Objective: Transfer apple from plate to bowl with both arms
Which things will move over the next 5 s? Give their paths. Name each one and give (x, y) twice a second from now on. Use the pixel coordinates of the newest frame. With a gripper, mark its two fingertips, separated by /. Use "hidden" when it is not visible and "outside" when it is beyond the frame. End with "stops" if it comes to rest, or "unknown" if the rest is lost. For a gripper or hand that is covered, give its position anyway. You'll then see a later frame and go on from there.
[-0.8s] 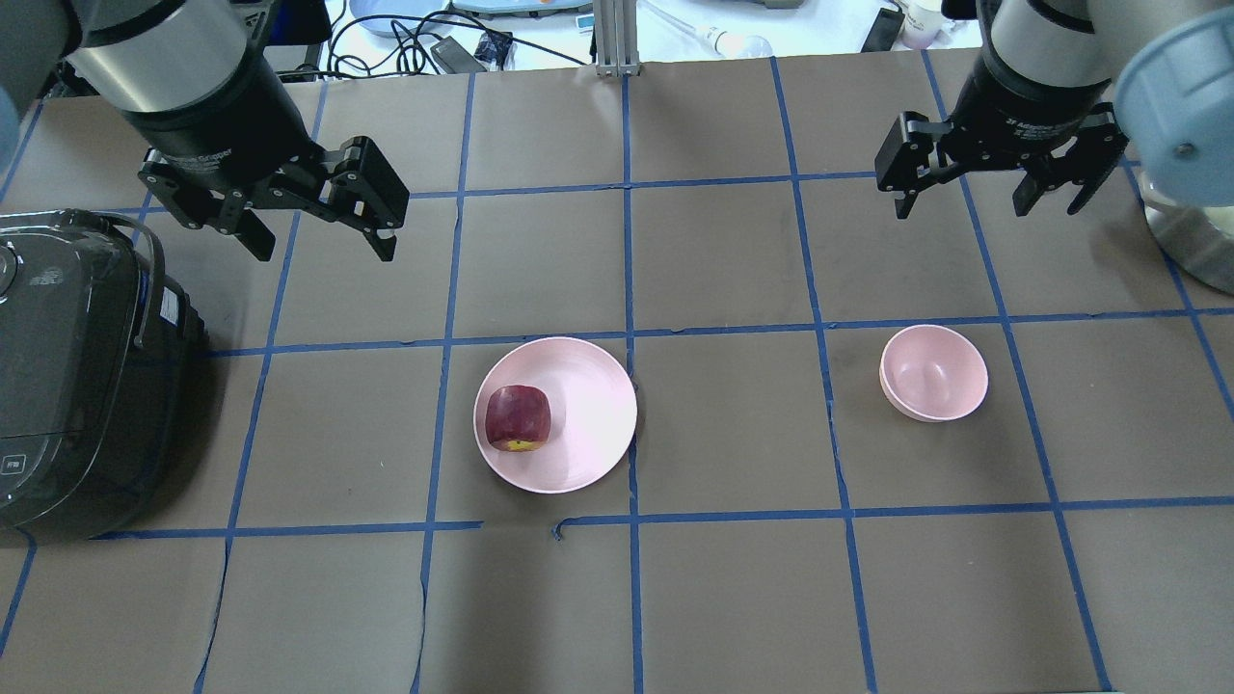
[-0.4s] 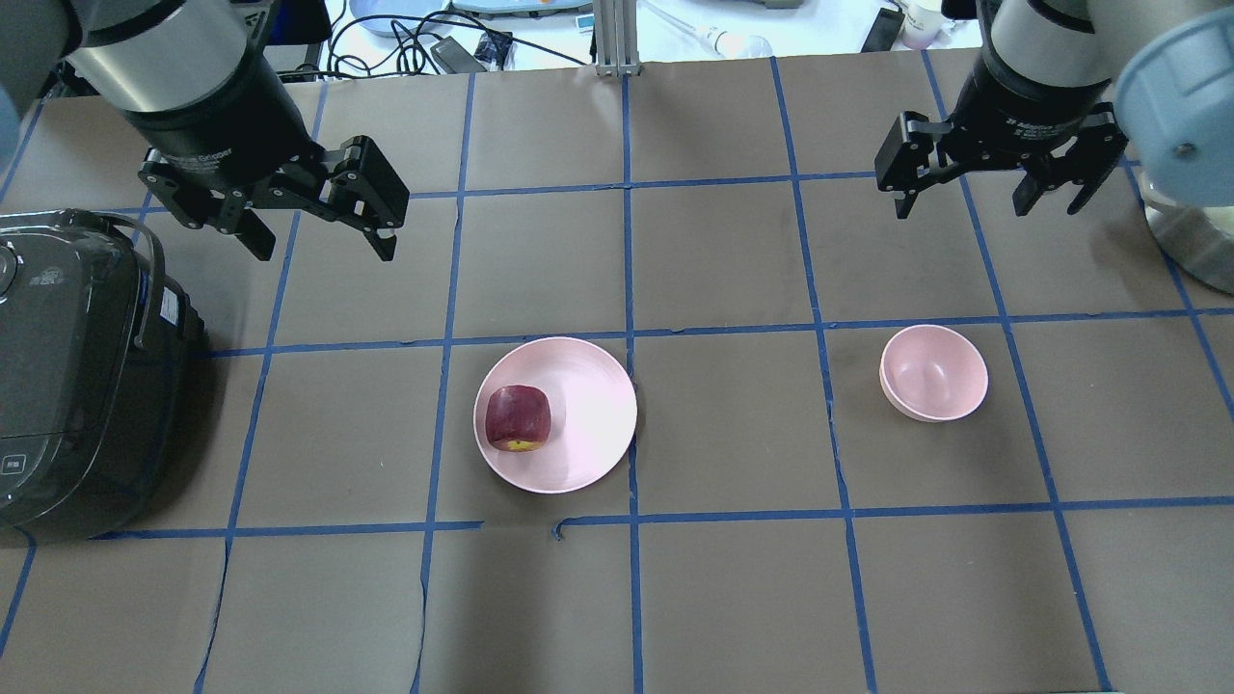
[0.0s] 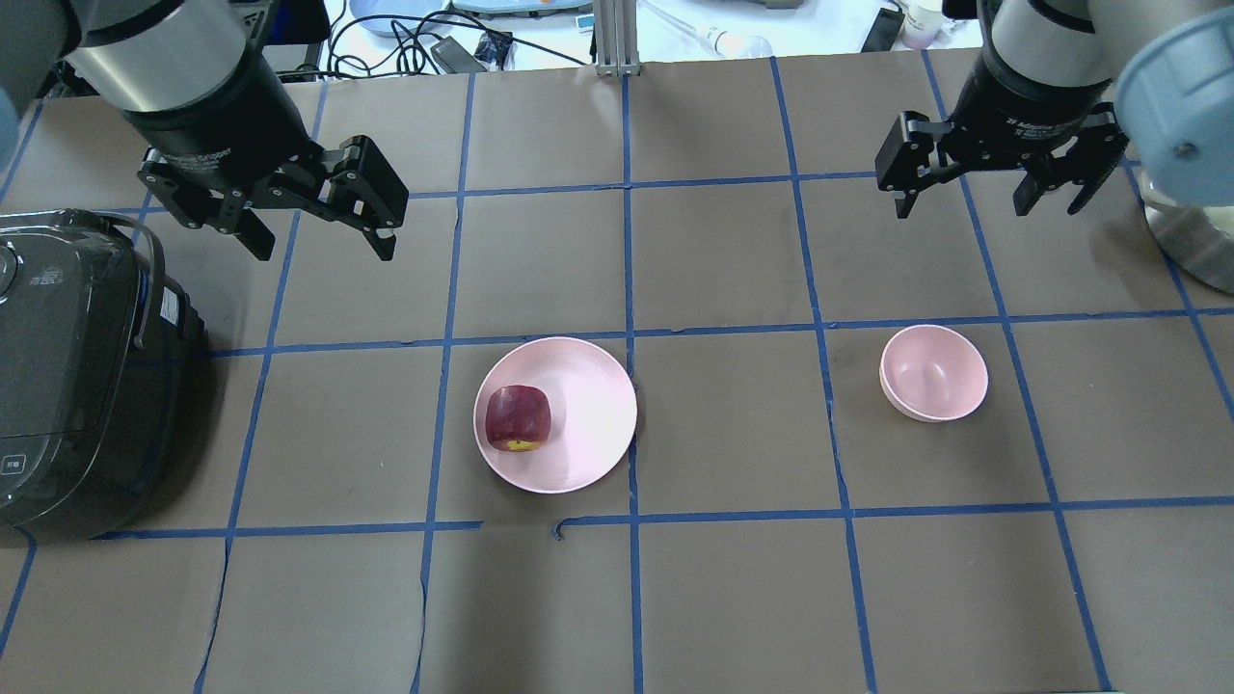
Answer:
red apple: (517, 418) (517, 418) (517, 418) (517, 418) (517, 418) (517, 418) (517, 418) (517, 418) (517, 418) (517, 391) (518, 361)
robot's left gripper: (275, 252)/(387, 251) (275, 252)/(387, 251) (275, 252)/(387, 251) (275, 252)/(387, 251) (275, 252)/(387, 251) (275, 253)/(386, 252) (353, 288)/(451, 281) (436, 377)/(517, 367) (476, 410)/(548, 399) (484, 423)/(551, 414) (493, 402)/(552, 393)
robot's right gripper: (907, 210)/(1017, 208) (908, 210)/(1017, 208) (908, 209)/(1017, 208) (908, 210)/(1017, 208) (908, 210)/(1017, 208) (916, 215)/(1023, 211) (978, 238)/(1077, 232) (983, 282)/(1063, 265) (957, 339)/(1027, 325) (941, 380)/(1002, 369) (957, 388)/(976, 384)

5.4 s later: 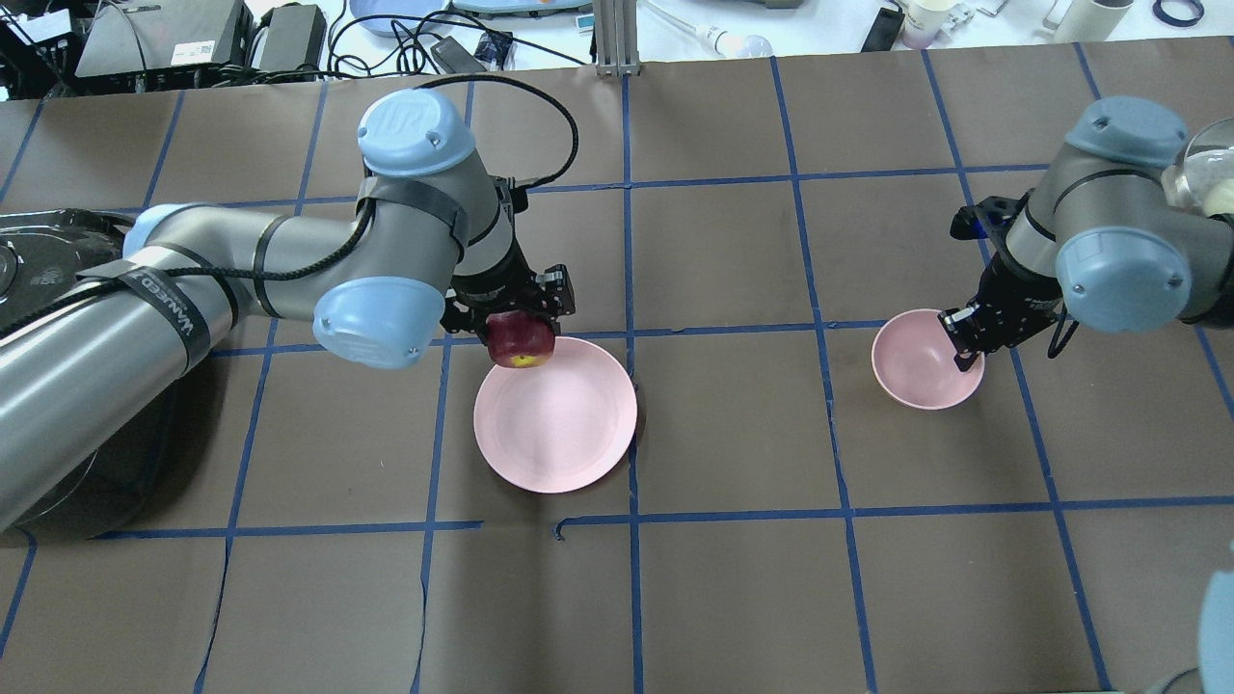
red apple: (519, 335) (515, 284) (533, 284) (593, 304) (663, 329) (721, 354) (737, 377) stops
small pink bowl: (927, 359) (831, 336) (743, 360) (724, 369) stops
robot's left gripper: (493, 340)/(554, 330) (486, 283)/(552, 270) (499, 288)/(565, 272) (533, 301)/(597, 281) (619, 326)/(679, 295) (695, 366)/(751, 336) (706, 390)/(761, 361) (695, 375)/(762, 343) (613, 298)/(699, 275) (485, 244)/(593, 235) (309, 195)/(416, 188)
robot's right gripper: (964, 366)/(969, 366) (872, 344)/(876, 344) (771, 374)/(775, 375) (758, 386)/(766, 386) (791, 326)/(856, 334) (927, 281)/(1003, 298) (945, 282)/(1022, 299) (953, 286)/(1033, 303) (963, 273)/(1045, 289) (957, 211)/(1056, 224) (894, 193)/(1000, 206)

